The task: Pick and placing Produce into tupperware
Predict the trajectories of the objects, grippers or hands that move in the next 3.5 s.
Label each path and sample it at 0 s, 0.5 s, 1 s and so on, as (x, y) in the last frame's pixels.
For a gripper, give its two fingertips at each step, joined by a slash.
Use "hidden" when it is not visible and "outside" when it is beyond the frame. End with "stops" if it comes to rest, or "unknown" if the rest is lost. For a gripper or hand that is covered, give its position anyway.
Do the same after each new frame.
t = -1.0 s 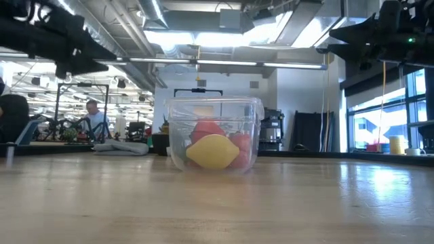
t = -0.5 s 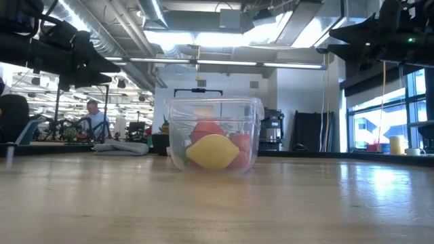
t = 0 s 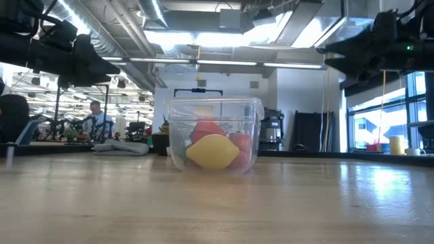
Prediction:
robot's right gripper: (324, 47)/(324, 60) (324, 84)/(324, 93) (326, 93)/(326, 101) (326, 93)/(326, 101) (327, 85)/(327, 94) (327, 81)/(327, 90) stops

